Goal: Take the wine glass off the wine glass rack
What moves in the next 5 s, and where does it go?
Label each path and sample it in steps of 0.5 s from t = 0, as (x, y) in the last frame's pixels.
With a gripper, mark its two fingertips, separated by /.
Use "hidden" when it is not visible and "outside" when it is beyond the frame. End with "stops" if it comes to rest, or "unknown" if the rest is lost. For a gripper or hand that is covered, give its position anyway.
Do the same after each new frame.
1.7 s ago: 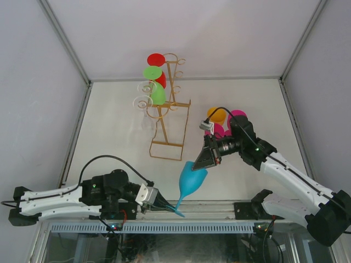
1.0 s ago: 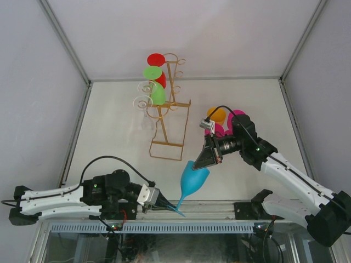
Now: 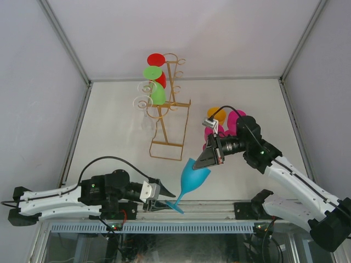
blue wine glass: (191, 180) (192, 178) (204, 167) (230, 162) (240, 152) (236, 147) (235, 144) (234, 143) stops
robot's left gripper: (176, 197)/(174, 208) (175, 191)/(173, 209) (167, 171)/(172, 194) (159, 161)/(170, 178) (152, 159)/(165, 172) (148, 162)/(162, 173) (147, 163)/(162, 174) stops
robot's right gripper: (193, 168)/(193, 168) (194, 167)/(194, 167) (204, 160)/(204, 160) (230, 154)/(230, 154) (239, 143)/(239, 143) (232, 139)/(232, 139) (230, 137)/(230, 137) (228, 135)/(229, 135) stops

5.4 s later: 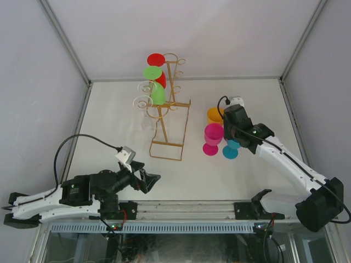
clear champagne flute: (145, 112) (145, 112) (145, 112) (145, 112) (145, 112) (145, 112) (144, 111) (140, 109) (139, 110) (140, 108) (137, 106)
robot's left gripper: (145, 164)/(160, 175) (139, 161)/(155, 166) (121, 149)/(137, 146) (123, 119)/(137, 115) (128, 111)/(138, 106) (132, 107)/(138, 103) (135, 104)/(138, 103) (135, 101)/(136, 101) (135, 102)/(135, 102) (133, 98)/(133, 98) (131, 97)/(131, 97)
robot's right gripper: (227, 131)/(230, 130) (224, 128)/(231, 128) (222, 133)/(235, 134) (225, 141)/(235, 143) (225, 147)/(233, 148) stops

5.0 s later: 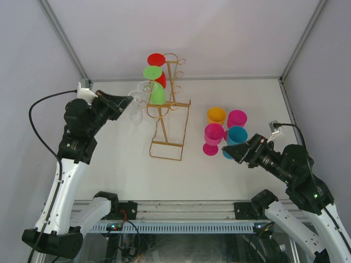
clear champagne flute: (137, 106) (125, 108) (118, 123) (138, 155) (164, 165) (179, 168) (181, 165) (183, 165) (184, 164) (186, 161) (187, 161)
robot's left gripper: (131, 97)/(131, 97) (120, 100)/(120, 100) (113, 118)/(113, 117) (137, 149)/(137, 149) (162, 163)/(162, 163) (176, 162)/(176, 162) (177, 160)/(177, 160) (179, 160)/(179, 160) (179, 160)/(180, 160) (185, 168)/(186, 169) (186, 167)/(186, 167)
robot's right gripper: (223, 147)/(232, 149) (223, 147)/(232, 149) (220, 148)/(228, 150) (216, 149)/(222, 151) (208, 152)/(213, 153) (192, 162)/(197, 162) (189, 162)/(192, 162) (187, 164)/(188, 164) (187, 164)/(188, 164) (190, 161)/(190, 161) (191, 161)/(191, 161)

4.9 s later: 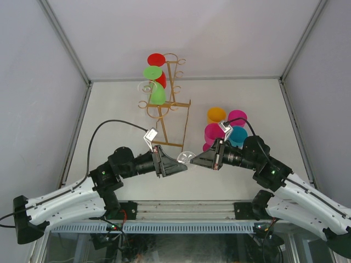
clear champagne flute: (187, 161) (186, 162) (185, 162) (183, 164) (183, 172) (189, 181) stops
robot's left gripper: (186, 167)/(186, 167) (186, 167)/(186, 167) (186, 167)/(186, 167) (181, 177)/(181, 177) (173, 197)/(173, 197) (173, 207)/(173, 207) (171, 209)/(171, 209) (166, 211)/(166, 212) stops
robot's right gripper: (191, 161)/(191, 161) (190, 162)/(190, 162) (190, 162)/(190, 162) (199, 153)/(203, 152) (212, 141)/(217, 142) (205, 148)/(210, 150) (199, 153)/(203, 155) (197, 162)/(198, 163) (197, 164)/(197, 164) (196, 168)/(196, 168) (196, 167)/(196, 167)

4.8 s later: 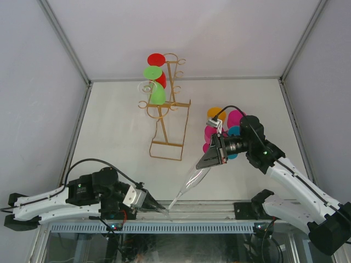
clear champagne flute: (189, 184) (189, 184) (189, 184) (190, 183) (189, 176) (195, 169) (208, 161) (211, 157) (210, 156) (210, 154) (211, 152)
robot's left gripper: (165, 210)/(165, 210) (165, 209)/(164, 210) (164, 209)/(164, 209) (165, 206)/(164, 208) (166, 189)/(164, 207) (159, 166)/(166, 188) (152, 158)/(166, 171) (146, 159)/(163, 166) (140, 157)/(153, 157) (138, 156)/(153, 157) (135, 157)/(150, 159)
robot's right gripper: (196, 167)/(196, 167) (196, 168)/(196, 168) (196, 168)/(196, 168) (197, 168)/(197, 168) (196, 166)/(196, 166) (203, 156)/(203, 156) (211, 156)/(212, 156) (211, 153)/(212, 153) (209, 151)/(209, 151) (208, 147)/(209, 147) (208, 145)/(209, 145)

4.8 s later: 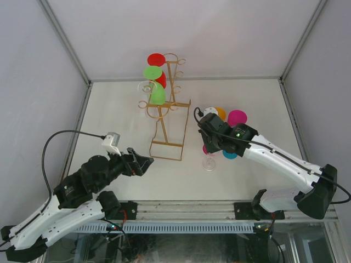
robot's left gripper: (137, 156)/(152, 158) (133, 158)/(149, 159) (133, 158)/(148, 159) (133, 158)/(148, 159) (133, 158)/(149, 159) (133, 158)/(149, 159) (135, 158)/(151, 160) (134, 157)/(151, 160) (114, 137)/(131, 134) (123, 111)/(136, 102) (130, 95)/(139, 86)
robot's right gripper: (208, 146)/(209, 145) (207, 145)/(208, 145) (207, 145)/(208, 145) (207, 144)/(208, 144) (206, 146)/(208, 145) (206, 145)/(210, 144) (207, 143)/(210, 142) (214, 137)/(221, 135) (224, 145)/(236, 144) (224, 148)/(234, 148) (224, 150)/(233, 150)

